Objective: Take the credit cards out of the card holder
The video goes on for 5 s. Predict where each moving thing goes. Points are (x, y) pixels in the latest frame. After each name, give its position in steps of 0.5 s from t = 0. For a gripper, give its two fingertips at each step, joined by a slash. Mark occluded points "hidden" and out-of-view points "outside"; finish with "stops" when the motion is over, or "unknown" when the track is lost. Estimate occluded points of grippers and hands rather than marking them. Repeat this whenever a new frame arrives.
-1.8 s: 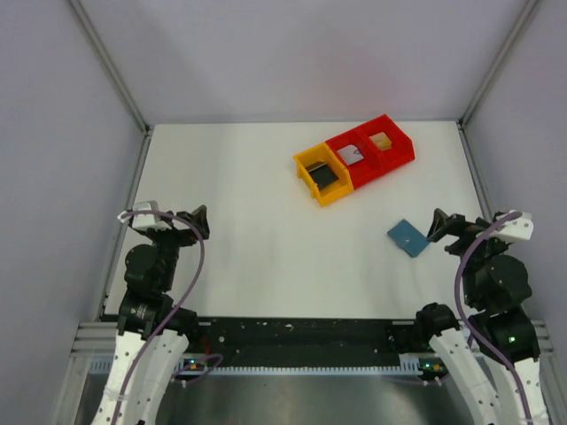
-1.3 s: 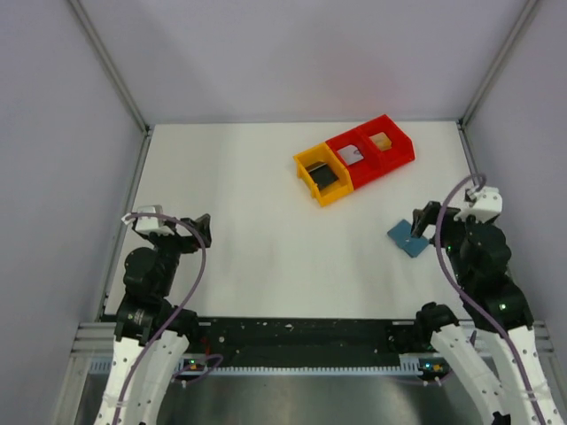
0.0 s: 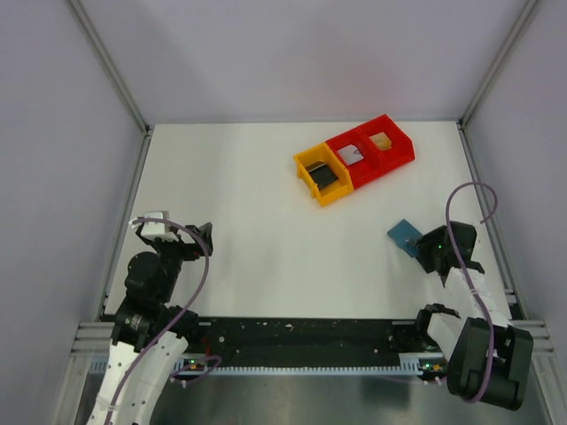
blue card holder: (408, 238) (407, 233) (347, 239) (289, 248) (283, 251) (284, 256) (296, 261) stops
robot's left gripper: (179, 226)/(210, 224) (186, 227)/(216, 226) (210, 231)/(238, 235) (248, 246)/(271, 254) (253, 243)/(277, 246) (266, 248)/(288, 251) (284, 269)/(301, 268) (270, 262)/(288, 256) (270, 264)/(288, 257) (275, 263)/(292, 256) (281, 263)/(289, 260)
robot's right gripper: (410, 242)/(416, 255) (412, 248)/(412, 248) (362, 244)/(362, 244) (298, 244)/(299, 243) (308, 248)/(319, 244) (320, 255)/(333, 253) (321, 255)/(334, 253) (295, 251)/(313, 243) (296, 258)/(307, 252) (296, 259)/(306, 253) (296, 257)/(302, 254)

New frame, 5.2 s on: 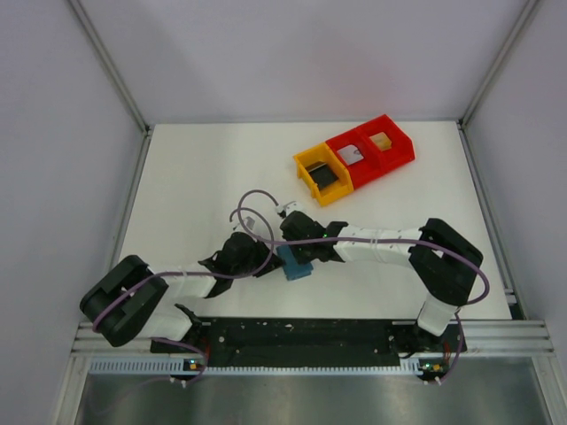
robot's left gripper: (284, 263)/(284, 263) (284, 263)/(284, 263) (282, 264)/(282, 264) (282, 264)/(282, 264) (281, 261)/(281, 261) (278, 263)/(278, 263) (278, 263)/(278, 263) (278, 263)/(278, 263) (266, 249)/(286, 245) (273, 249)/(302, 250) (270, 251)/(299, 256)
robot's right gripper: (296, 257)/(300, 255) (306, 251)/(306, 251) (293, 255)/(303, 250) (291, 255)/(299, 251) (296, 252)/(301, 249) (330, 250)/(336, 247) (295, 251)/(309, 245) (308, 255)/(311, 254) (314, 256)/(314, 256) (308, 257)/(308, 257) (307, 257)/(307, 257)

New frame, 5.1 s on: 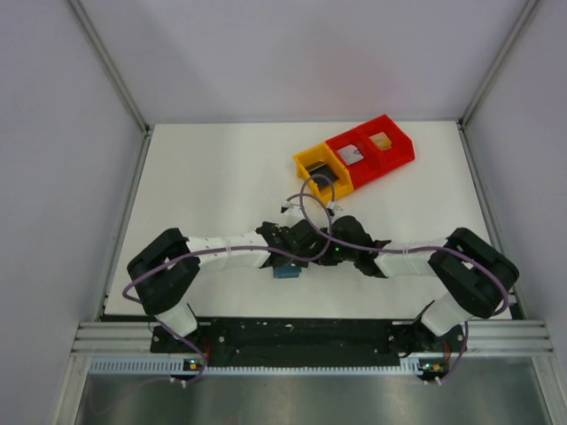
robot's left gripper: (270, 251)/(299, 256) (272, 252)/(301, 257) (271, 246)/(292, 249) (256, 247)/(276, 248) (245, 260)/(259, 259) (253, 260)/(264, 260) (259, 260)/(264, 260) (260, 261)/(264, 261) (259, 262)/(263, 262) (255, 255)/(261, 254) (266, 247)/(273, 246)
robot's right gripper: (308, 257)/(308, 257) (309, 257)/(309, 257) (310, 257)/(310, 257) (313, 254)/(313, 254) (319, 256)/(319, 256) (314, 244)/(317, 243) (307, 252)/(308, 252) (301, 259)/(302, 259) (284, 256)/(285, 255) stops

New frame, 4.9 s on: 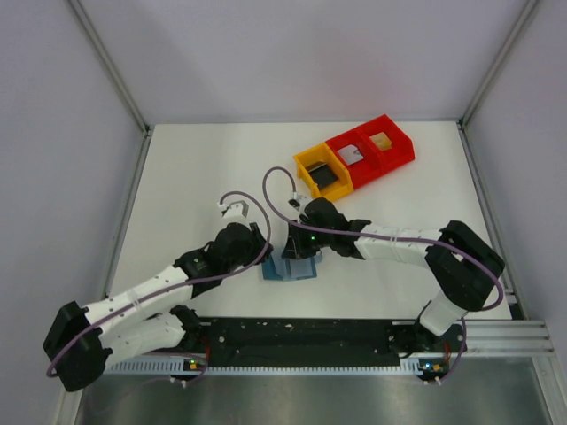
robot's left gripper: (264, 248)/(272, 247) (272, 243)/(280, 241) (275, 243)/(281, 242) (275, 243)/(281, 242) (274, 244)/(280, 243) (272, 243)/(280, 242) (274, 246)/(281, 245) (275, 246)/(281, 245) (275, 248)/(281, 247) (267, 252)/(272, 252) (252, 253)/(257, 252)

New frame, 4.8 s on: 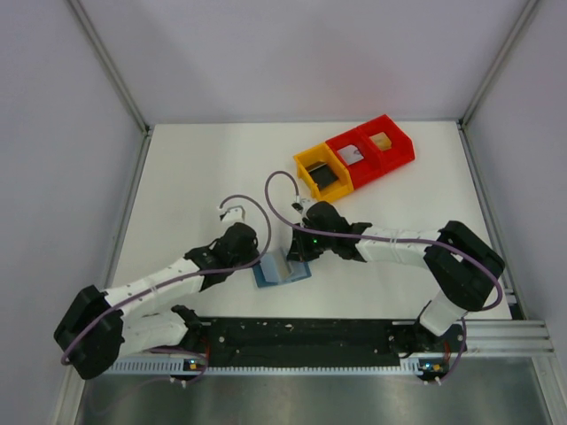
blue card holder: (281, 267) (279, 266) (289, 263) (295, 261) stops
gold credit card: (283, 265) (282, 264) (293, 260) (296, 259) (284, 265) (284, 265) (284, 266) (284, 266) (284, 265) (288, 263) (289, 263)
robot's left gripper: (253, 255)/(258, 254) (274, 244)/(280, 243) (278, 260)/(283, 259) (277, 264)/(280, 263) (263, 262)/(265, 261) (278, 256)/(280, 256) (277, 266)/(278, 266) stops
robot's right gripper: (287, 258)/(287, 258) (289, 258)/(289, 258) (306, 250)/(306, 250) (300, 252)/(300, 252) (280, 262)/(283, 261) (292, 257)/(296, 256) (292, 259)/(296, 259) (291, 262)/(294, 262) (290, 261)/(291, 261) (297, 259)/(297, 259) (297, 259)/(297, 259)

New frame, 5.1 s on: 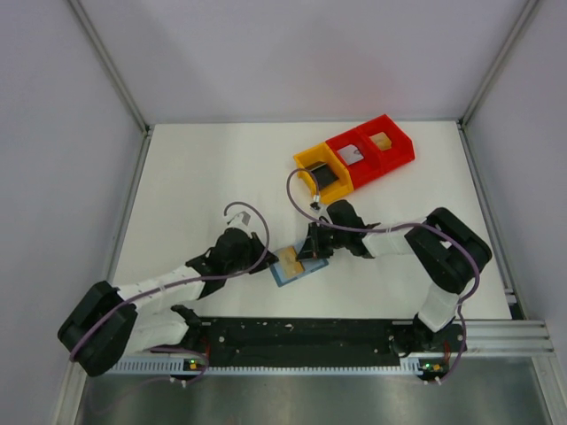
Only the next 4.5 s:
robot's left gripper: (277, 259)/(278, 259) (279, 261)/(280, 261) (280, 260)/(280, 260) (280, 260)/(280, 259) (283, 254)/(288, 252) (285, 261)/(287, 260) stops
robot's right gripper: (297, 259)/(297, 259) (297, 259)/(297, 259) (300, 257)/(300, 257) (302, 255)/(302, 255) (301, 256)/(301, 256) (301, 257)/(301, 257) (302, 256)/(302, 256) (305, 253)/(305, 253) (305, 251)/(306, 251) (301, 254)/(302, 254)

